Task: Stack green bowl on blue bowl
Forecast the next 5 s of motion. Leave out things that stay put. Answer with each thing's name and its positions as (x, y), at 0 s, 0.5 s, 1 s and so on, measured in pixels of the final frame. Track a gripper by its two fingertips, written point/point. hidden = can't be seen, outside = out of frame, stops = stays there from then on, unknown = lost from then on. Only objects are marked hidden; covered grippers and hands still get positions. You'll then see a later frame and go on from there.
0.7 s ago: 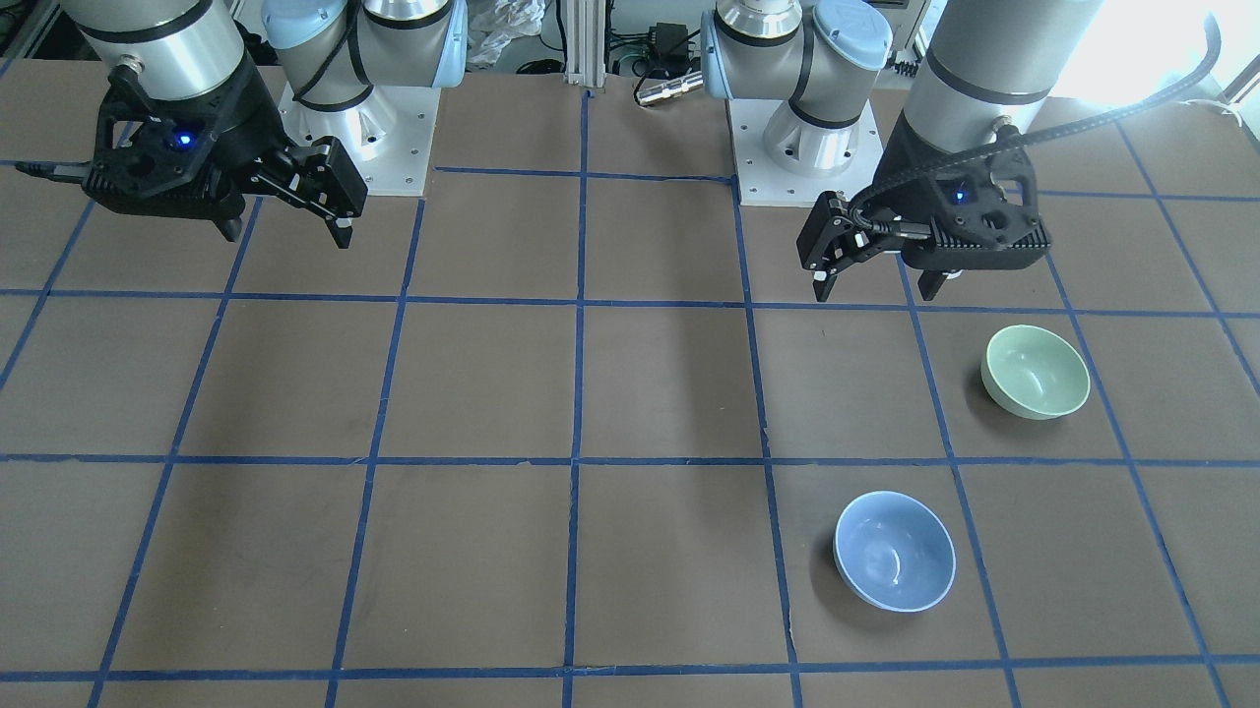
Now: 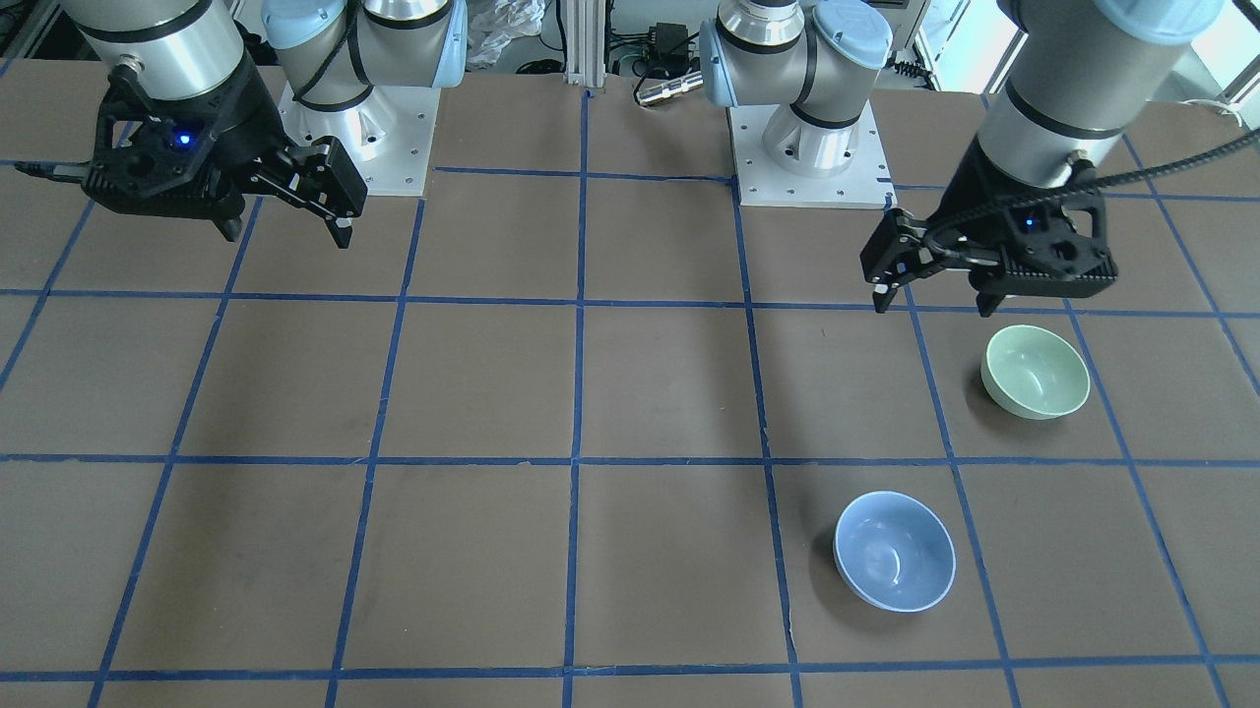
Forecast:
green bowl: (1036, 372) (1036, 372) (1036, 372) (1036, 372) (1037, 372) (1043, 374) (1048, 375) (1012, 422) (966, 479) (924, 530) (911, 538)
robot's left gripper: (974, 310)/(880, 306) (1080, 323)/(996, 317) (1143, 347)/(1069, 342) (1142, 366)/(1078, 362) (1121, 380)/(1062, 376) (1099, 385)/(1059, 381) (1085, 384)/(1083, 383) (1108, 413)/(1106, 413) (1028, 478)/(1026, 478) (971, 529)/(968, 529) (954, 537)/(951, 538)

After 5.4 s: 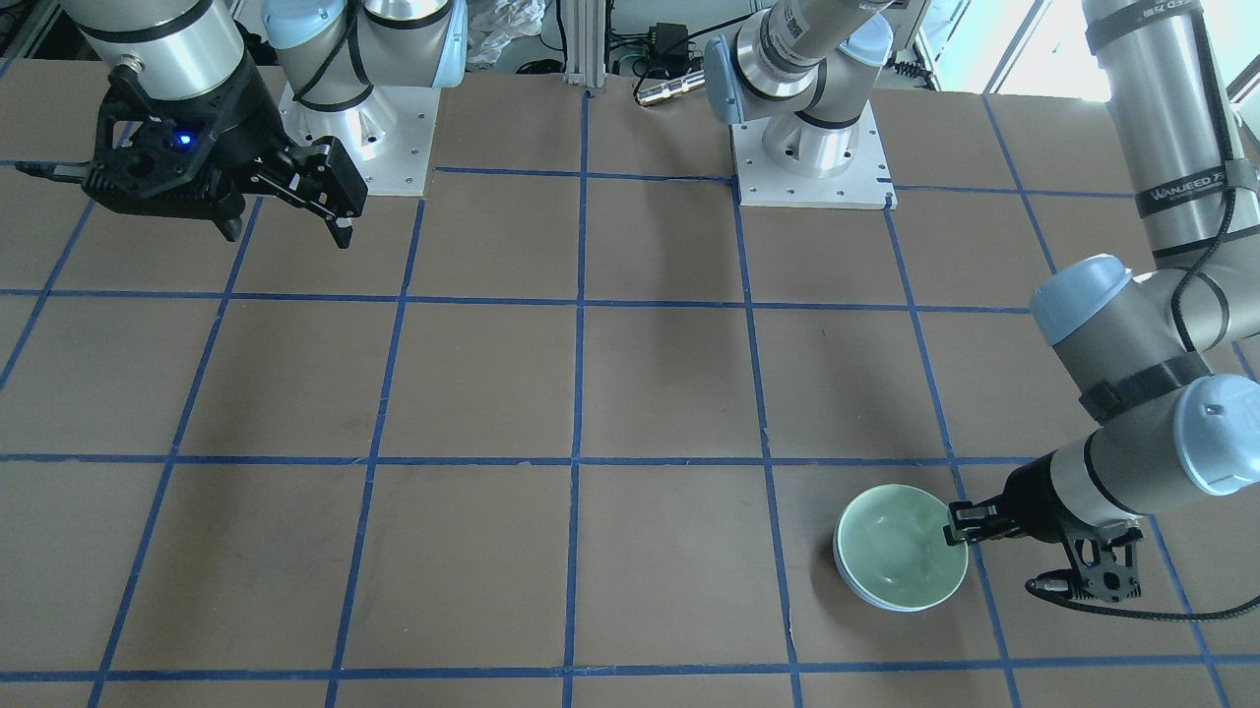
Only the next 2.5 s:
robot's left gripper: (955, 537)/(947, 537) (988, 533)/(939, 534) (959, 472)/(883, 477) (937, 341)/(846, 347) (911, 256)/(816, 258) (909, 248)/(814, 250)

